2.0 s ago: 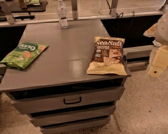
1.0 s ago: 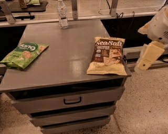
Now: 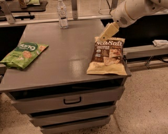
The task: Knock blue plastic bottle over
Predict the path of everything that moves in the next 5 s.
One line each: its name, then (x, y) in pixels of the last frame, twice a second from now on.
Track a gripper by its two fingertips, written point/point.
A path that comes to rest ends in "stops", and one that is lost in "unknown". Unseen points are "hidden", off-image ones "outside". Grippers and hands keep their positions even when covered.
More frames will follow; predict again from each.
robot gripper with yellow fingers: (99, 42)/(111, 13) (96, 40)/(108, 13) (88, 35)/(100, 12) (76, 28)/(90, 12) (68, 27)/(80, 13) (64, 26)/(75, 13) (60, 26)/(70, 13) (57, 26)/(67, 13) (56, 24)/(65, 13) (54, 23)/(63, 12) (52, 22)/(61, 12)

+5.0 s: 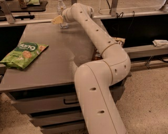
clear plastic bottle with white cap: (63, 14) (62, 14) (64, 13) (70, 8) (75, 6) (74, 12) (73, 19) (73, 29) (73, 35) (72, 37) (70, 39)
robot gripper with yellow fingers: (52, 22)/(61, 12) (56, 20)/(60, 14) (60, 18)/(63, 13) (65, 13)/(68, 8) (70, 11)/(73, 6) (72, 19)/(74, 12) (74, 27)/(74, 19) (76, 37)/(75, 28) (77, 41)/(76, 32) (76, 43)/(74, 32) (76, 45)/(72, 31)

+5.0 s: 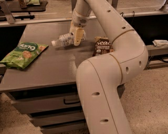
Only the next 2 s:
robot gripper with yellow fingers: (76, 45)/(72, 31) (79, 46)/(69, 26) (81, 46)/(71, 24) (85, 43)/(80, 20) (93, 35)/(97, 12)

